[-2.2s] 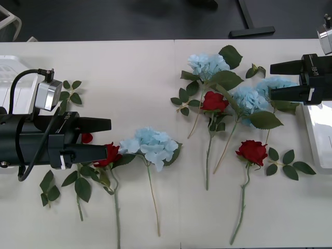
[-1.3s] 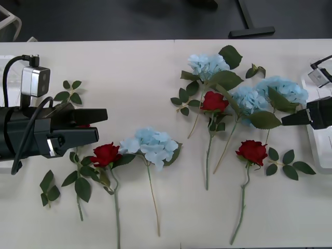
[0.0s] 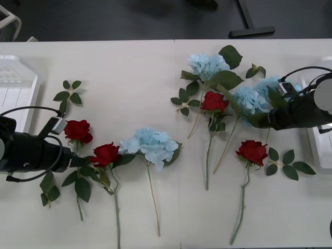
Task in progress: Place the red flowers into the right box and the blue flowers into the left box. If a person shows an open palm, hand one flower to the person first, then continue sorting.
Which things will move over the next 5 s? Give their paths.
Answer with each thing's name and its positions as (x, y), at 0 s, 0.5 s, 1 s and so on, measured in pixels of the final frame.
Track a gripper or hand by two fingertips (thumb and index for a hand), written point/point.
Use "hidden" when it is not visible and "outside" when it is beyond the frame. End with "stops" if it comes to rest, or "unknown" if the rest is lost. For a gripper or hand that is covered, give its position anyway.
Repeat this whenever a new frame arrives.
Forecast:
red rose: (78, 158) (78, 158) (78, 158) (75, 158) (74, 151) (81, 127) (108, 99) (167, 79) (204, 67) (218, 59) (232, 50)
blue hydrangea: (278, 105) (274, 104) (269, 102) (263, 86) (259, 69) (262, 93) (265, 105) (270, 105) (273, 104) stops
blue hydrangea: (241, 115) (241, 116) (239, 116) (240, 110) (243, 106) (246, 119) (249, 124) stops
green leaf sprig: (288, 164) (294, 166) (305, 168) (313, 169) stops
robot's left gripper: (84, 162)/(62, 155) (86, 154)/(64, 145) (88, 155)/(66, 145) (78, 150)/(73, 147) (75, 146)/(75, 145) (83, 119)/(83, 119) (108, 102)/(108, 102) (175, 70)/(175, 70) (222, 50)/(221, 50) (238, 33)/(238, 33) (238, 33)/(238, 33)
robot's right gripper: (261, 124)/(285, 121) (266, 121)/(275, 120) (271, 120)/(271, 120) (269, 99)/(269, 99) (254, 84)/(254, 84) (268, 113)/(268, 113) (267, 124)/(277, 120) (267, 124)/(285, 116) (292, 121)/(293, 108) (263, 126)/(256, 116) (240, 115)/(238, 111)

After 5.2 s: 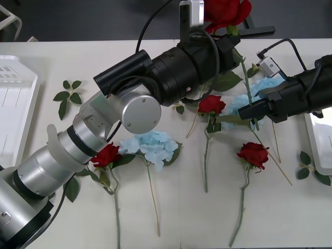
red rose: (238, 47) (238, 47) (239, 47) (273, 66) (308, 85) (328, 96) (330, 102) (328, 106) (328, 106) hidden hidden
red rose with leaves: (110, 183) (110, 183) (110, 183) (110, 183) (110, 183) (110, 183) (110, 183) (110, 183) (110, 186) (112, 185) (106, 176)
blue hydrangea: (273, 104) (273, 104) (273, 104) (273, 104) (273, 104) (273, 104) (273, 104) (273, 104) (272, 104) (269, 106) (263, 107)
robot's left gripper: (238, 33)/(238, 33) (246, 33)/(230, 32) (246, 35)/(215, 31) (184, 73)/(161, 66) (106, 135)/(90, 136) (103, 164)/(76, 165) (119, 181)/(89, 174) (129, 183)/(101, 176) (129, 187)/(102, 180) (121, 183)/(111, 181) (115, 177)/(115, 177)
robot's right gripper: (239, 114)/(239, 113) (240, 115)/(240, 115) (245, 112)/(245, 112) (323, 110)/(323, 110) outside outside outside (300, 114)/(318, 111) (272, 124)/(291, 117) (261, 122)/(270, 119) (265, 121)/(265, 121)

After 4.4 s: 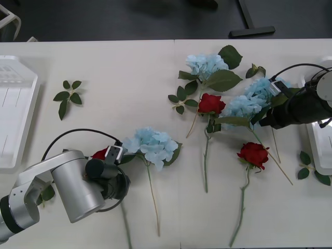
red rose with leaves: (113, 187) (107, 177) (103, 151) (107, 114) (141, 76) (182, 48) (219, 44) (229, 45) (231, 46) (227, 46) (266, 49)
blue hydrangea: (149, 163) (154, 165) stops
blue hydrangea: (270, 105) (264, 106) (264, 103) (268, 100) (276, 107) stops
robot's left gripper: (124, 185)/(109, 181) (116, 179)/(116, 179) (98, 158)/(98, 158) (108, 123)/(108, 123) (147, 87)/(147, 87) (186, 41)/(186, 41) (227, 27)/(227, 28) (237, 32)/(236, 32) (237, 31)/(237, 31) (243, 26)/(228, 34) (257, 18)/(216, 38)
robot's right gripper: (262, 123)/(274, 118) (265, 121)/(265, 121) (259, 118)/(259, 118) (270, 115)/(270, 115) (277, 121)/(284, 120) (271, 129)/(285, 125) (265, 111)/(267, 108) (241, 97)/(237, 95) (227, 98)/(226, 97) stops

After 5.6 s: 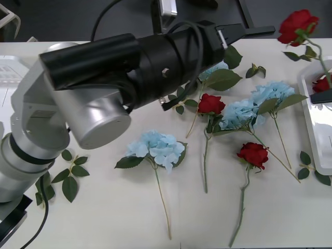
red rose: (328, 106) (329, 103) (330, 100) (330, 99) (330, 99) (330, 99) hidden hidden hidden hidden hidden
blue hydrangea: (156, 166) (156, 166) (156, 166) (156, 166) (156, 166) (156, 166) (162, 168) (163, 161) (112, 126) (70, 109) (35, 104)
blue hydrangea: (275, 109) (275, 109) (275, 109) (275, 109) (275, 109) (275, 109) (275, 109) (274, 110) (276, 111) (262, 97) (238, 72)
robot's left gripper: (238, 30)/(204, 54) (176, 108)/(146, 107) (144, 176)/(117, 161) (156, 200)/(125, 193) (173, 188)/(145, 183) (182, 176)/(154, 171) (170, 175)/(166, 174) (164, 167)/(164, 167) (118, 136)/(118, 136) (55, 110)/(54, 110) outside
robot's right gripper: (314, 99)/(314, 99) outside outside outside (296, 109)/(308, 105) (284, 123)/(297, 115) (267, 123)/(279, 115) (267, 120)/(275, 115) (274, 121)/(276, 120) (274, 122)/(274, 122) (261, 70)/(261, 70)

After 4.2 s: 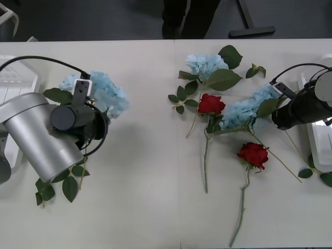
blue hydrangea: (91, 112) (56, 107) (21, 102) (1, 99) hidden hidden hidden hidden hidden hidden hidden
blue hydrangea: (276, 112) (252, 87) (228, 62) (211, 37) (195, 15) (179, 4) hidden hidden hidden (122, 22) (139, 17)
human hand: outside outside outside (132, 50)/(160, 74) (139, 49)/(161, 67) (161, 39)/(172, 48) outside outside outside (140, 6)/(132, 15) outside
robot's left gripper: (93, 122)/(92, 122) (33, 100)/(32, 100) outside outside outside stops
robot's right gripper: (275, 121)/(275, 120) (274, 105)/(274, 105) (247, 58)/(247, 58) (193, 68)/(193, 68) outside outside outside outside outside (186, 15)/(196, 4) (246, 97)/(257, 78)

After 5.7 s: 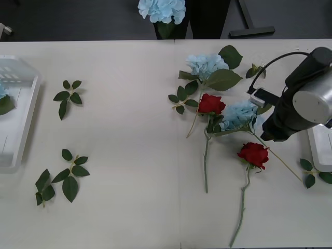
blue hydrangea: (162, 11) (165, 11) (165, 11) (165, 11) (165, 11) (165, 11) (174, 5) (201, 3) (218, 1) hidden hidden
blue hydrangea: (250, 126) (250, 126) (250, 128) (247, 126) (244, 128) (245, 96) (182, 40) (161, 35) (148, 32) stops
robot's left gripper: outside outside (1, 88)/outside (72, 112)/(45, 105) (101, 139)/(87, 125) (111, 153)/(101, 127) (132, 163)/(123, 131) (133, 157)/(125, 130) (161, 132)/(148, 112) (179, 114)/(169, 102) (173, 108)/(173, 108)
robot's right gripper: (264, 136)/(281, 118) (263, 147)/(283, 132) (261, 148)/(278, 139) (243, 143)/(260, 137) (251, 138)/(251, 138) (248, 109)/(248, 109) (178, 63)/(178, 63) (139, 46)/(139, 46) stops

